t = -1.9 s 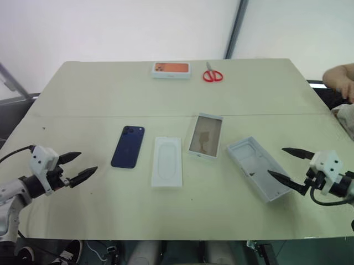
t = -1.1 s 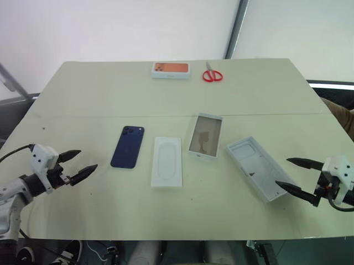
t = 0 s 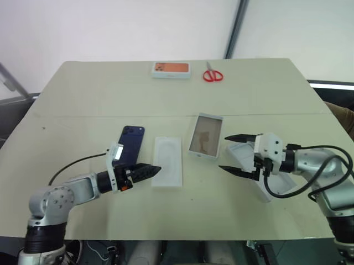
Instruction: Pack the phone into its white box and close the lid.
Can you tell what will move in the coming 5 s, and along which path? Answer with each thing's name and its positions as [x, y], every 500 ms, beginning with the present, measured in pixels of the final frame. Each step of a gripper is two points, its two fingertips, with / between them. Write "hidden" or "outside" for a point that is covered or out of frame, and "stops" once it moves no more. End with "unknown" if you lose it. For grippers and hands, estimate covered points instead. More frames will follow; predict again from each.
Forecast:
white insert tray: [167, 162] [168, 161] [178, 156] [163, 145] [159, 139] [163, 133] [175, 140] [185, 151] [187, 153] stops
white box base with brown interior: [206, 136] [207, 137] [206, 137] [206, 137] [201, 139] [190, 149] [188, 156] stops
left gripper: [154, 166]/[161, 168] [160, 167]/[165, 165] [167, 171]/[169, 169] [152, 159]/[154, 158] [147, 153]/[149, 152] [151, 147]/[153, 146] [163, 154]/[165, 153] [172, 163]/[174, 162] [166, 156]/[170, 158] [155, 146]/[164, 150] [143, 131]/[154, 140]
right gripper: [224, 138]/[218, 166] [221, 135]/[215, 163] [217, 135]/[210, 162] [204, 136]/[196, 161] [195, 151]/[191, 163] [186, 169]/[184, 173] [204, 161]/[202, 175] [211, 157]/[208, 174] [203, 151]/[202, 163] [193, 143]/[193, 149] [180, 142]/[180, 143]

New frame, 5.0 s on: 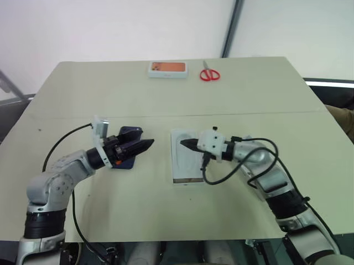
dark blue phone: [126, 148] [125, 148] [124, 148] [122, 149] [122, 149] [121, 149] [128, 152] [132, 151] [134, 149] [133, 149] [131, 151]
white insert tray: [187, 154] [186, 155] [185, 158] [184, 160] [184, 160] [182, 161] [184, 161] stops
left gripper: [143, 131]/[154, 140] [135, 130]/[148, 140] [135, 133]/[147, 142] [119, 137]/[135, 143] [105, 145]/[112, 145] [111, 149]/[114, 146] [119, 154]/[127, 152] [124, 154]/[131, 152] [136, 156]/[143, 155] [139, 156]/[145, 154] [137, 161]/[142, 158]
right gripper: [180, 142]/[180, 143] [179, 159]/[180, 160] [176, 152]/[177, 153] [164, 136]/[165, 137] [137, 146]/[137, 148] [134, 150]/[134, 151] [139, 151]/[139, 152] [143, 151]/[144, 153] stops

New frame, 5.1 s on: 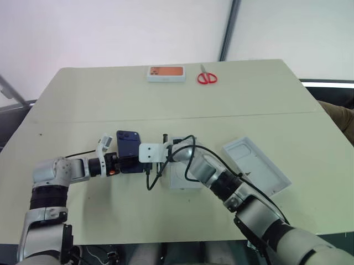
dark blue phone: [130, 152] [131, 149] [129, 140] [128, 138] [132, 139] [134, 138] [135, 136] [135, 134] [136, 134] [158, 147] [165, 149]
white insert tray: [185, 161] [186, 161] [186, 161] [187, 161] [189, 161] [180, 157] [171, 152] [167, 149] stops
white box base with brown interior: [185, 162] [186, 162] [186, 162] [187, 162] [189, 162] [180, 158] [171, 153] [167, 150] stops
left gripper: [137, 162]/[142, 160] [138, 161]/[142, 159] [141, 152]/[144, 149] [139, 150]/[142, 147] [144, 150]/[147, 148] [145, 150]/[148, 148] [144, 148]/[147, 146] [146, 146]/[148, 144] [147, 146]/[150, 144] [166, 156]/[169, 155] [171, 156]/[175, 155]
right gripper: [142, 153]/[143, 155] [143, 149]/[143, 154] [145, 133]/[141, 151] [178, 161]/[179, 189] [186, 177]/[188, 192] [178, 175]/[178, 184] [169, 169]/[169, 180] [167, 164]/[167, 180] [165, 160]/[164, 177] [189, 145]/[186, 161] [201, 146]/[198, 162]

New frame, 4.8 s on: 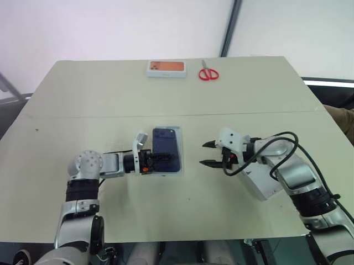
dark blue phone: [166, 150] [164, 148] [162, 146] [161, 147] [164, 148] [166, 148] [166, 149] [166, 149] [179, 151] [204, 153] [223, 155]
white box base with brown interior: [166, 151] [166, 151] [166, 151] [166, 151] [166, 151] [166, 151] [166, 151] [166, 151] [179, 152] [204, 154] [223, 156]
white box lid with blue phone picture: [258, 168] [258, 168] [258, 168] [258, 168] [258, 168] [258, 168] [258, 168] [259, 168] [263, 170] [270, 172] [275, 172]
left gripper: [171, 157]/[174, 156] [172, 155]/[175, 153] [172, 154]/[176, 152] [166, 156]/[172, 155] [160, 158]/[168, 157] [156, 158]/[164, 157] [153, 157]/[158, 157] [150, 156]/[153, 156] [162, 156]/[164, 156] [187, 158]/[189, 158] [207, 162]/[209, 161]
right gripper: [202, 146]/[199, 162] [199, 145]/[196, 161] [196, 144]/[193, 160] [195, 143]/[191, 159] [193, 143]/[191, 159] [191, 144]/[188, 158] [187, 147]/[185, 156] [183, 151]/[183, 154] [195, 155]/[194, 156] [219, 157]/[219, 159] [239, 157]/[239, 159]

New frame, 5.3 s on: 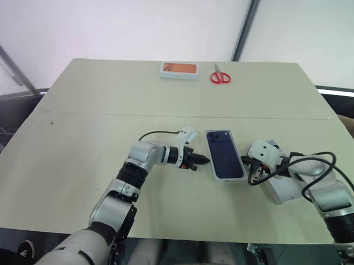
dark blue phone: [225, 155] [224, 154] [223, 153] [218, 152] stops
white box base with brown interior: [226, 156] [225, 155] [223, 154] [218, 153] stops
white box lid with blue phone picture: [275, 172] [274, 171] [272, 170] [270, 168] [274, 167] [277, 165] [279, 165] [279, 165] [279, 165] [279, 165] [256, 128]
left gripper: [209, 161]/[210, 161] [207, 159]/[209, 159] [206, 158]/[207, 158] [200, 157]/[202, 156] [194, 153]/[196, 152] [188, 149]/[190, 148] [176, 141]/[180, 145] [165, 138]/[170, 155] [165, 142]/[169, 163] [168, 143]/[173, 164] [169, 136]/[175, 156]
right gripper: [241, 157]/[241, 159] [239, 158]/[239, 160] [238, 158]/[238, 160] [234, 157]/[234, 159] [237, 150]/[236, 152] [240, 142]/[238, 144] [246, 134]/[239, 142] [265, 145]/[248, 157] [269, 160]/[254, 176] [261, 172]/[255, 175] [242, 139]/[242, 144]

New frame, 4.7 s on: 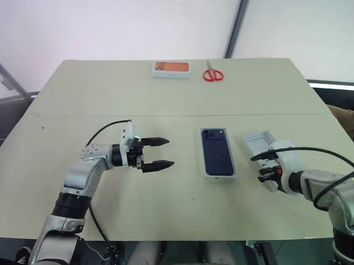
white box lid with blue phone picture: [274, 160] [240, 100] [210, 121] [180, 142] [190, 144] [203, 150] [209, 153] [209, 154] [207, 155] [209, 153] [213, 151]
left gripper: [170, 141]/[175, 163] [168, 131]/[175, 150] [166, 133]/[173, 148] [164, 135]/[170, 147] [179, 143]/[181, 145] [202, 147]/[203, 148] [200, 151]/[202, 152] [190, 156]/[191, 157] [187, 155]/[188, 156] [189, 155]/[190, 156] [195, 154]/[196, 155]
right gripper: [259, 171]/[258, 178] [228, 112]/[227, 114] [202, 130]/[201, 131] [177, 148]/[175, 149] [187, 139]/[185, 141] [225, 131]/[215, 133] [239, 131]/[231, 133] [228, 137]/[226, 139] [225, 140]/[223, 142] [225, 140]/[224, 142] [228, 138]/[226, 140]

